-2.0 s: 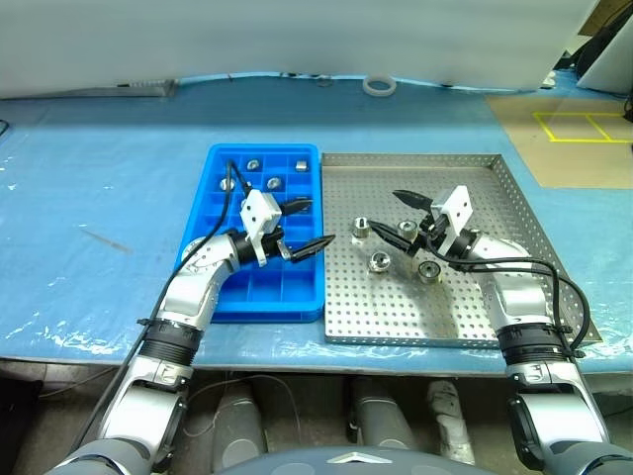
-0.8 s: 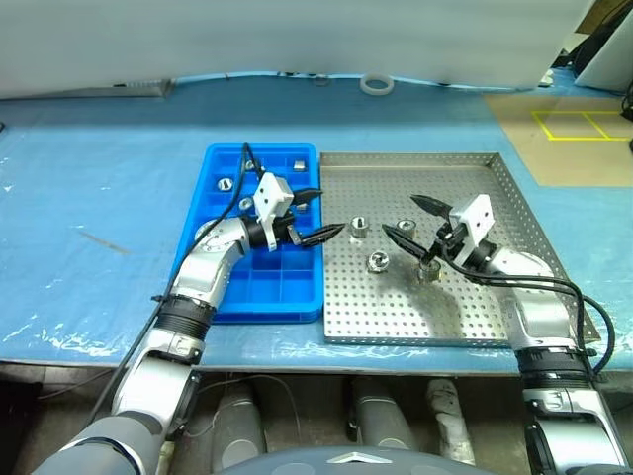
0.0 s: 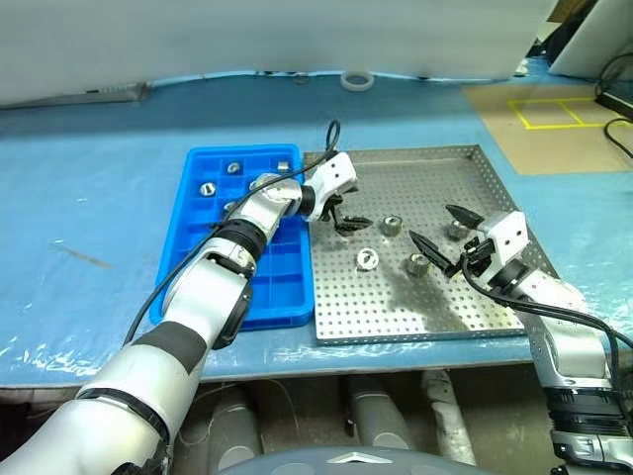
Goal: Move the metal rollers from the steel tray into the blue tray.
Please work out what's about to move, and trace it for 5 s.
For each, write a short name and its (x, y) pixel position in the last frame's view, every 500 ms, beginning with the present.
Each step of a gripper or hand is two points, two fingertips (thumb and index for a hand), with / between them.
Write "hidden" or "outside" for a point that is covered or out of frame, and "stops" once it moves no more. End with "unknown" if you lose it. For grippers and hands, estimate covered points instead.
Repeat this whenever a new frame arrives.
metal roller: (347, 226) (341, 226) (340, 225) (344, 225) (347, 226) (341, 217) (303, 179) (232, 186) (226, 214) hidden hidden
metal roller: (367, 259) (362, 257) (360, 257) (364, 258) (367, 258) (370, 258) (386, 263) (405, 270) (404, 270) (403, 269) (387, 262)
metal roller: (392, 226) (385, 224) (383, 224) (387, 224) (391, 225) (390, 223) hidden hidden hidden hidden (413, 232)
metal roller: (418, 264) (413, 261) (408, 261) (413, 262) (418, 263) (421, 262) (436, 272) hidden hidden (453, 283) (437, 272)
metal roller: (458, 230) (450, 225) hidden hidden (457, 228) (455, 225) hidden (509, 253) (508, 253) hidden hidden
left gripper: (356, 190)/(373, 222) (347, 219)/(357, 236) (356, 175)/(365, 190) (353, 194)/(356, 216) (350, 212)/(347, 241) (345, 210)/(347, 225) (302, 169)/(315, 183) (226, 178)/(247, 184) (218, 207)/(238, 211) (245, 188)/(280, 204) (345, 186)/(362, 219)
right gripper: (445, 206)/(408, 232) (449, 208)/(410, 233) (418, 180)/(385, 206) (427, 192)/(392, 215) (436, 203)/(399, 225) (426, 202)/(392, 223) (362, 186)/(343, 215) (319, 191)/(310, 224) (320, 193)/(311, 226) (349, 186)/(335, 218) (424, 210)/(400, 237)

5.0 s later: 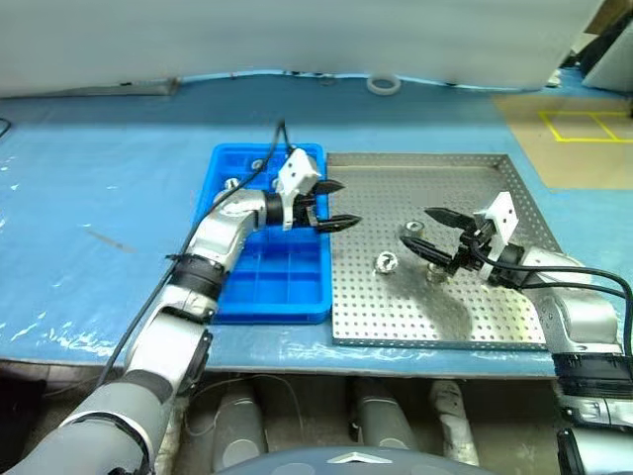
metal roller: hidden (201, 236) (193, 239) (195, 238) (217, 230) (236, 224) hidden hidden (180, 246) (154, 261) (153, 262)
metal roller: (387, 262) (373, 258) (366, 257) (343, 201) (281, 221) (227, 255) (217, 272) (208, 288) (175, 306) (155, 322) (156, 325)
metal roller: (413, 232) (397, 226) (390, 224) (392, 224) hidden hidden hidden (411, 232) (373, 222) (349, 215) (341, 201)
metal roller: (437, 272) (422, 264) (416, 261) (417, 263) hidden hidden hidden (435, 273) (399, 258) (378, 248) (380, 244)
metal roller: hidden (461, 230) (453, 226) hidden hidden (509, 256) hidden hidden (438, 220) (410, 207) (408, 206)
metal roller: hidden hidden (473, 256) hidden hidden (528, 295) hidden hidden (458, 250) (431, 236) (429, 233)
left gripper: (345, 186)/(362, 219) (375, 237)/(374, 274) (374, 251)/(380, 271) (355, 187)/(367, 203) (288, 204)/(305, 217) (228, 236)/(249, 247) (249, 215)/(273, 232) (304, 181)/(330, 206) (362, 182)/(388, 207) (354, 194)/(376, 211) (342, 187)/(357, 196)
right gripper: (424, 210)/(400, 237) (448, 221)/(416, 245) (451, 215)/(418, 239) (387, 195)/(365, 225) (350, 196)/(335, 227) (322, 198)/(312, 231) (350, 195)/(335, 226) (406, 198)/(380, 224) (463, 224)/(426, 244) (472, 228)/(432, 247) (458, 209)/(418, 232)

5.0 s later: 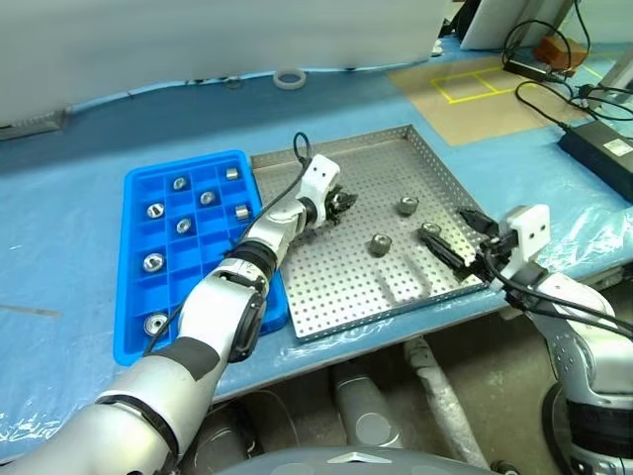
metal roller: (153, 262) hidden hidden hidden hidden hidden hidden (229, 225) (245, 220) hidden (192, 237)
metal roller: (156, 325) hidden (233, 274) hidden (225, 277) (213, 283) (207, 286) (218, 280) (232, 273) (226, 275) hidden
metal roller: (341, 201) (295, 174) (243, 224) (258, 244) (254, 255) (242, 260) (236, 262) (248, 257) (262, 251) hidden hidden
metal roller: (380, 244) (420, 260) (457, 284) (449, 279) (453, 278) (437, 264) (413, 236) (330, 188) (302, 222) (291, 226) hidden
metal roller: (408, 206) hidden (511, 251) hidden hidden hidden hidden hidden (509, 255) hidden (448, 224)
metal roller: (429, 233) hidden (529, 290) hidden hidden (502, 277) hidden hidden (525, 291) hidden (467, 255)
left gripper: (342, 187)/(357, 196) (294, 154)/(314, 164) (238, 208)/(259, 217) (260, 229)/(277, 240) (281, 201)/(307, 227) (312, 199)/(331, 230) (299, 196)/(320, 222) (245, 202)/(275, 224) (228, 217)/(261, 240) (296, 203)/(320, 231) (339, 203)/(359, 235)
right gripper: (458, 209)/(418, 232) (373, 183)/(351, 210) (348, 189)/(331, 219) (359, 193)/(341, 222) (397, 190)/(372, 216) (425, 211)/(403, 231) (407, 224)/(395, 236) (322, 176)/(312, 190) (296, 204)/(287, 225) (395, 168)/(370, 187) (480, 198)/(450, 205)

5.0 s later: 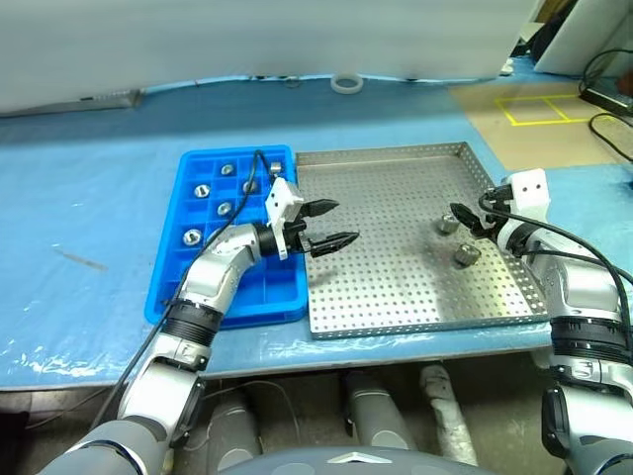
metal roller: (192, 237) (197, 236) hidden (234, 223) (238, 221) (238, 221) (227, 225) (205, 233) hidden (231, 224) (240, 220)
metal roller: (448, 224) (450, 224) (421, 187) (320, 200) (302, 239) (288, 277) (279, 283) (262, 286) (257, 285) (277, 282) (290, 278)
metal roller: (467, 255) (472, 258) (481, 262) (515, 286) (519, 288) (518, 289) (505, 280) (477, 264) (449, 240) (347, 207) (321, 229)
left gripper: (339, 203)/(359, 235) (325, 209)/(346, 240) (303, 197)/(325, 226) (228, 207)/(257, 234) (226, 210)/(255, 237) (234, 211)/(263, 238) (296, 208)/(317, 240) (328, 213)/(345, 246) (321, 211)/(339, 244) (266, 214)/(289, 243) (235, 215)/(263, 242)
right gripper: (480, 198)/(450, 205) (452, 214)/(431, 220) (419, 179)/(403, 184) (303, 187)/(300, 203) (282, 224)/(279, 247) (267, 258)/(265, 288) (383, 197)/(364, 219) (463, 221)/(433, 231) (448, 227)/(426, 234) (337, 198)/(326, 211) (306, 221)/(301, 237)

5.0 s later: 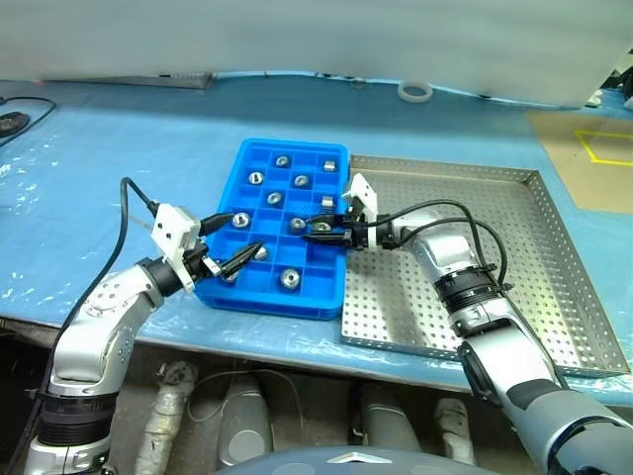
metal roller: (240, 220) (238, 221) hidden hidden (219, 227) (221, 227) (222, 227) hidden hidden hidden (226, 226)
metal roller: (228, 273) (226, 274) (223, 275) (223, 275) (213, 280) (212, 281) (215, 281) (219, 279) (218, 279) (218, 278) hidden
metal roller: (259, 252) (256, 253) (252, 253) (252, 254) (242, 258) (241, 258) (244, 258) hidden hidden hidden hidden
metal roller: (297, 226) (295, 226) (291, 227) (291, 227) (279, 227) (278, 228) (280, 228) stops
metal roller: (290, 278) (288, 279) (285, 279) (285, 279) (274, 281) stops
metal roller: (321, 229) (327, 238) (323, 238) (313, 256) (305, 255) (306, 253) (309, 252) (312, 254) hidden hidden (469, 258)
left gripper: (235, 215)/(263, 242) (257, 210)/(281, 239) (270, 208)/(293, 238) (277, 197)/(301, 225) (289, 190)/(315, 216) (294, 186)/(321, 213) (288, 192)/(316, 219) (289, 190)/(316, 218) (286, 192)/(313, 220) (283, 194)/(310, 223) (310, 198)/(332, 228)
right gripper: (306, 221)/(301, 237) (313, 230)/(308, 246) (309, 230)/(304, 247) (336, 188)/(315, 209) (401, 182)/(374, 201) (404, 184)/(376, 204) (393, 182)/(370, 208) (391, 189)/(366, 213) (391, 189)/(366, 213) (391, 188)/(367, 213) (423, 179)/(395, 201)
human hand: outside outside outside outside outside outside (316, 253)/(310, 235) (309, 262)/(303, 245) (397, 254)/(387, 233) (485, 245)/(471, 221) (587, 302)/(578, 259)

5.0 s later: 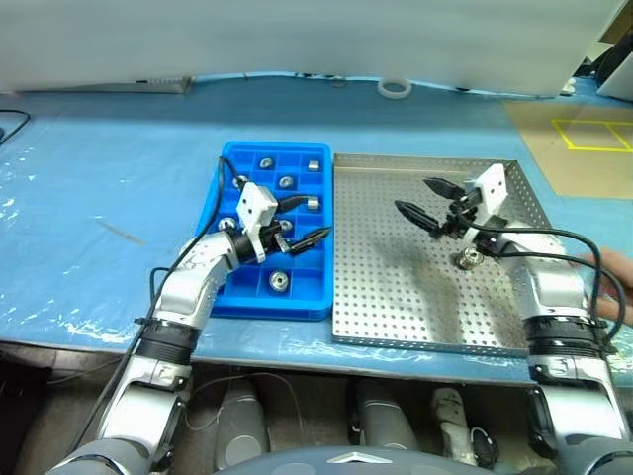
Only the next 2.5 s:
metal roller: (226, 226) (205, 233) hidden (236, 222) (232, 223) (213, 230)
metal roller: hidden hidden (206, 284) (225, 274) (225, 274) hidden
metal roller: hidden hidden (234, 261) (255, 254) (254, 254) hidden
metal roller: (279, 281) (261, 285) (267, 284) (286, 279) (283, 280) (267, 283)
metal roller: (469, 258) (443, 246) (390, 198) (321, 242) (315, 252) (300, 252)
left gripper: (310, 198)/(332, 228) (322, 200)/(343, 233) (286, 191)/(311, 223) (247, 199)/(275, 227) (271, 198)/(296, 228) (306, 196)/(329, 226)
right gripper: (423, 179)/(395, 201) (443, 238)/(413, 249) (383, 188)/(367, 198) (312, 226)/(303, 246) (334, 206)/(319, 234) (403, 189)/(376, 211)

